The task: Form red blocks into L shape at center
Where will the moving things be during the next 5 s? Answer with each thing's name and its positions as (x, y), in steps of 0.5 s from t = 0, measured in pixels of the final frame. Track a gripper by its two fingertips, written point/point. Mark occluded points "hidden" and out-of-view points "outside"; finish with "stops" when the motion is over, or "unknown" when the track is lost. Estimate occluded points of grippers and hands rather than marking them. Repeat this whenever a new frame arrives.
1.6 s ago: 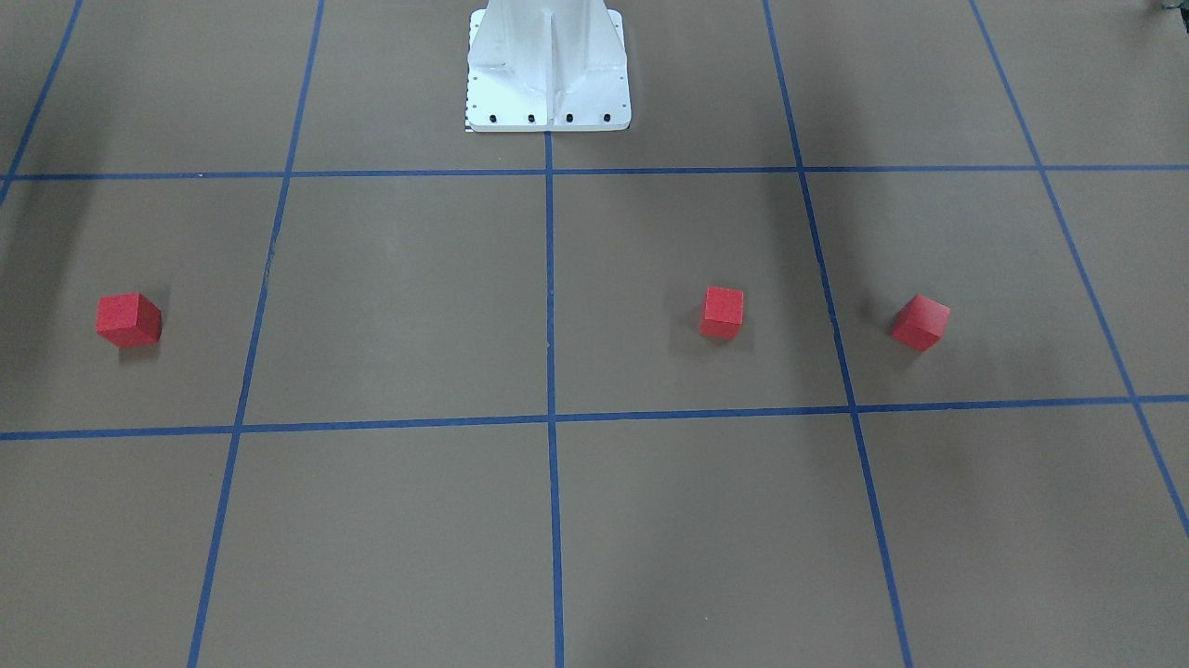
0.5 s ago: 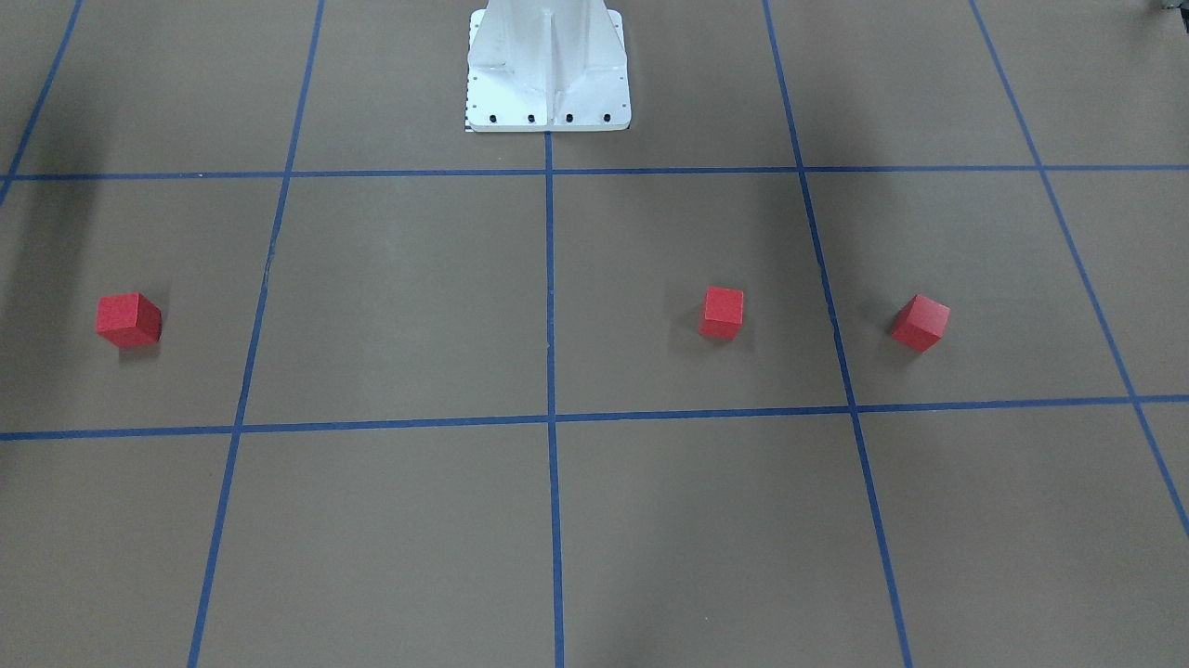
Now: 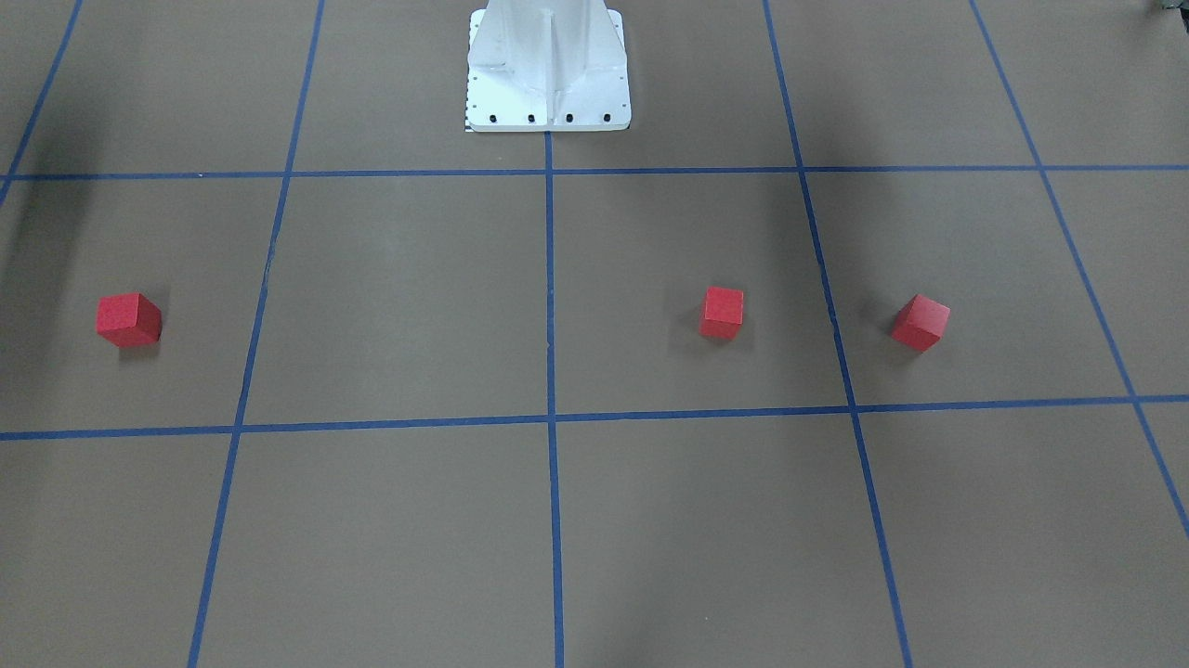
red block: (128, 319) (128, 319) (128, 319) (128, 319) (136, 320) (144, 321) (266, 307) (394, 291) (465, 282) (536, 273) (552, 271)
robot's right gripper: outside (25, 274)/outside (119, 310)/(46, 325) (151, 317)/(81, 328) (160, 315)/(96, 327) (167, 318)/(127, 327) (290, 313)/(245, 319) (488, 290)/(447, 288) (560, 270)/(523, 268) (573, 273)/(538, 272) (582, 274)/(523, 273)

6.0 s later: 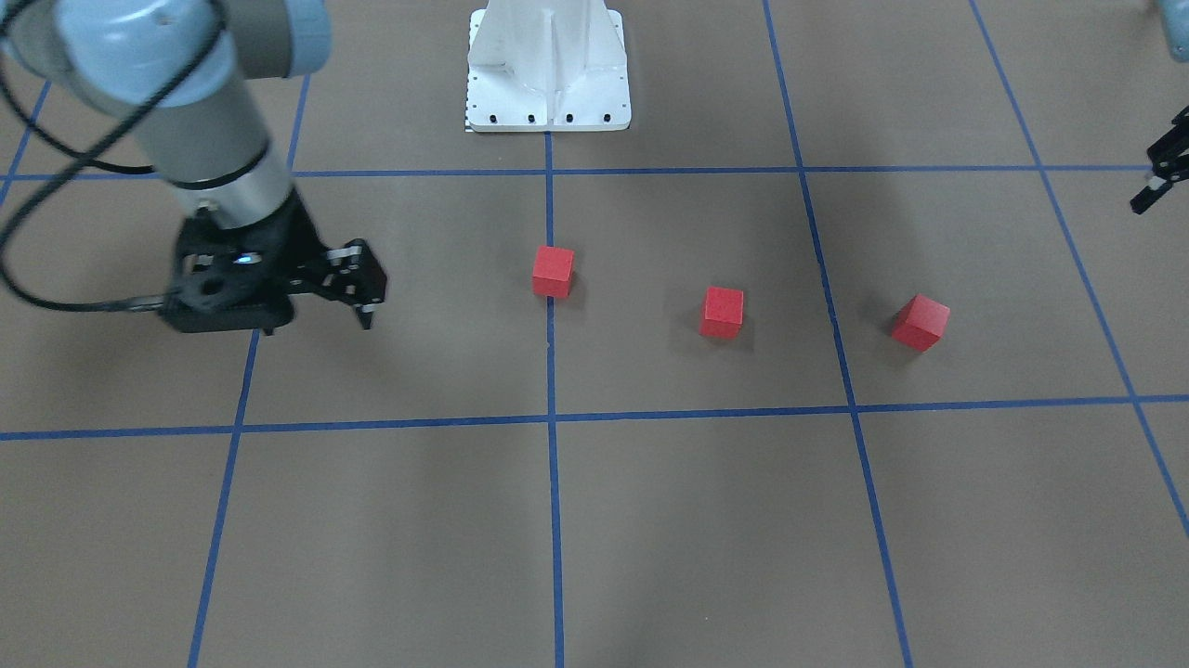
red block: (723, 312) (723, 312) (723, 312) (723, 312) (722, 312) (716, 312) (671, 309) (585, 331) (559, 332) (549, 327) (549, 317)
robot's left gripper: outside/(1138, 210) (1009, 286)/(939, 255) (834, 310)/(766, 287) (752, 330)/(688, 317) (753, 323)/(692, 313) (734, 319)/(698, 314) (692, 308)/(655, 305) (604, 335)/(565, 332) (571, 340)/(532, 339) (563, 327)/(526, 325) (565, 319)/(529, 318)
robot's right gripper: (372, 325)/(284, 330) (29, 347)/outside outside outside stops

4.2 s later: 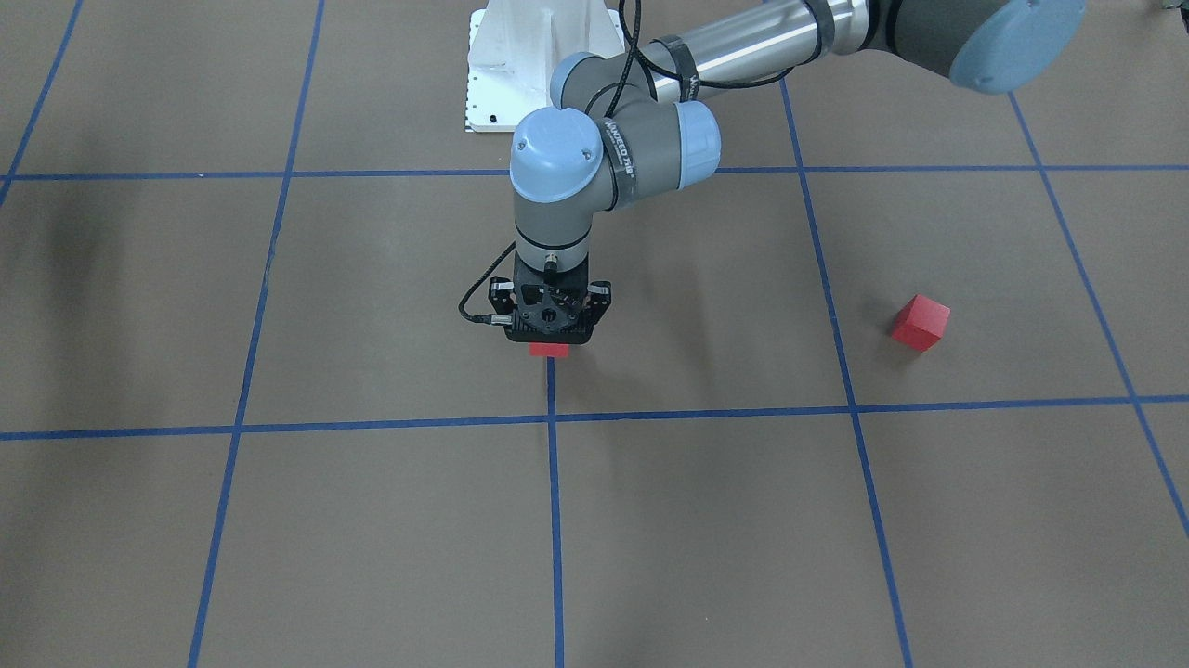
red block: (550, 332) (549, 323) (548, 313) (548, 307) (548, 301) (553, 295) stops
robot's left gripper: (565, 334)/(527, 332) (563, 323)/(526, 322) (566, 318)/(529, 317) (565, 312)/(528, 311) (566, 307)/(530, 306) (572, 302)/(536, 300) (573, 299)/(537, 298) (571, 297)/(535, 296) (571, 297)/(535, 295) (581, 295)/(527, 292) (591, 263)/(526, 257)

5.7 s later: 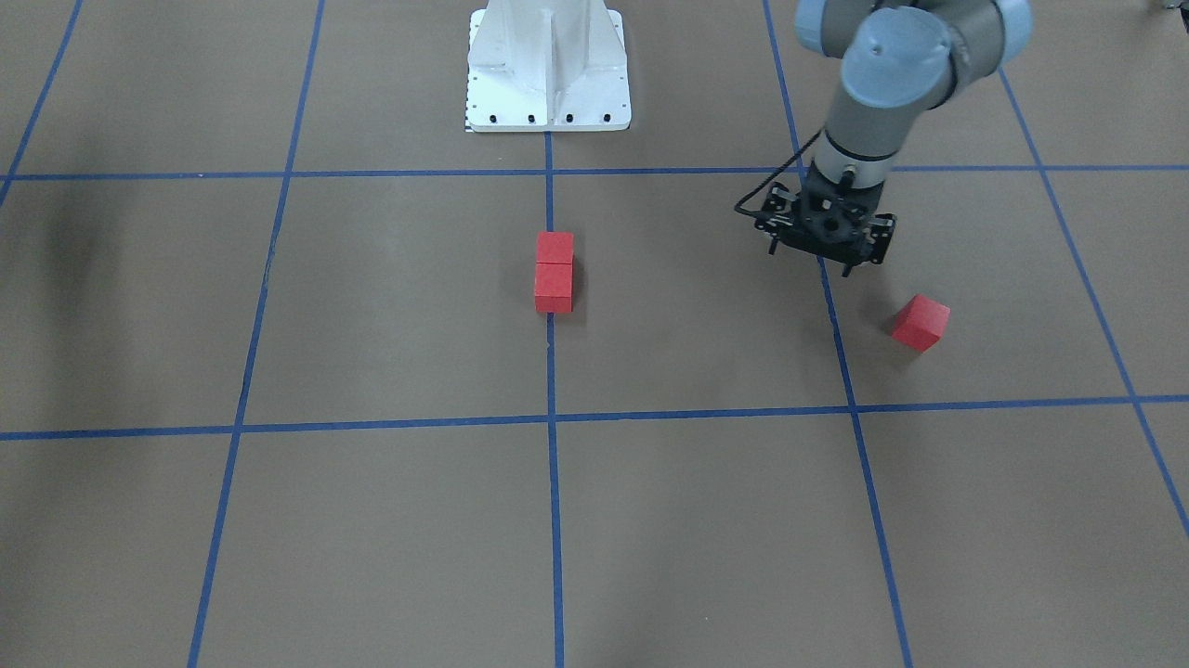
red block: (920, 323) (920, 323) (920, 323) (908, 324) (887, 327) (866, 329) (833, 327) (791, 321) (746, 315) (681, 308) (616, 301)
robot's left gripper: (838, 273)/(772, 252) (954, 308)/(890, 279) (963, 333)/(901, 305) (962, 334)/(901, 308) (923, 316)/(890, 300) (895, 323)/(861, 303) (843, 342)/(811, 314) (809, 340)/(780, 308) (747, 331)/(728, 297) (675, 315)/(666, 282) (622, 317)/(617, 285)

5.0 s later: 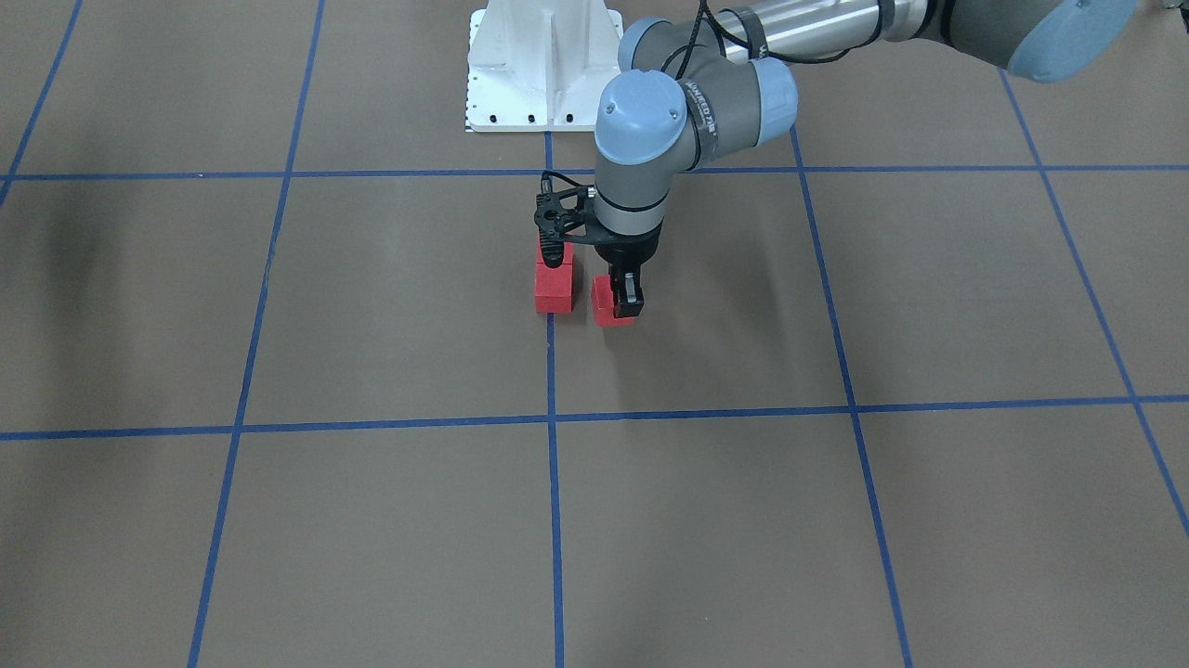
red block: (613, 301) (599, 294) (595, 289) stops
robot's left gripper: (621, 317)/(616, 286) (605, 311)/(602, 279) (602, 305)/(599, 274) (601, 304)/(598, 273) (597, 300)/(595, 269) (597, 299)/(594, 268) (597, 300)/(595, 269) (597, 301)/(594, 268) (598, 308)/(593, 253) (697, 346)/(677, 290) (915, 345)/(849, 313)

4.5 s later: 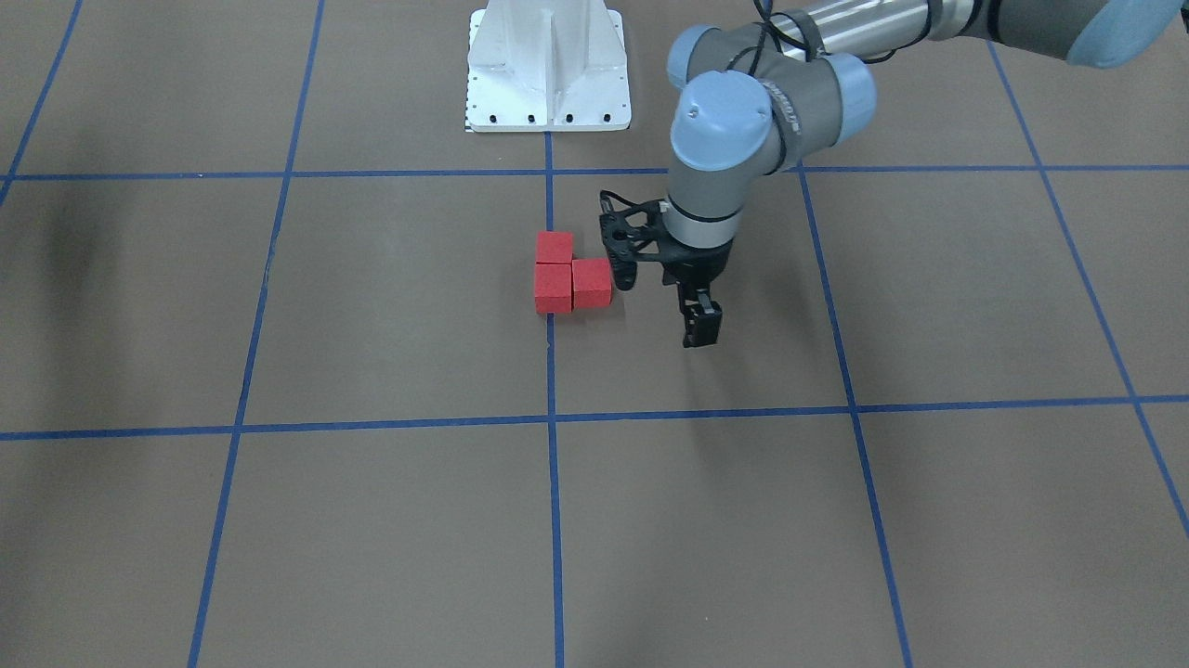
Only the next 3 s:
robot's left gripper: (689, 344)/(670, 287) (905, 347)/(841, 313) outside/(1142, 279) outside outside stops

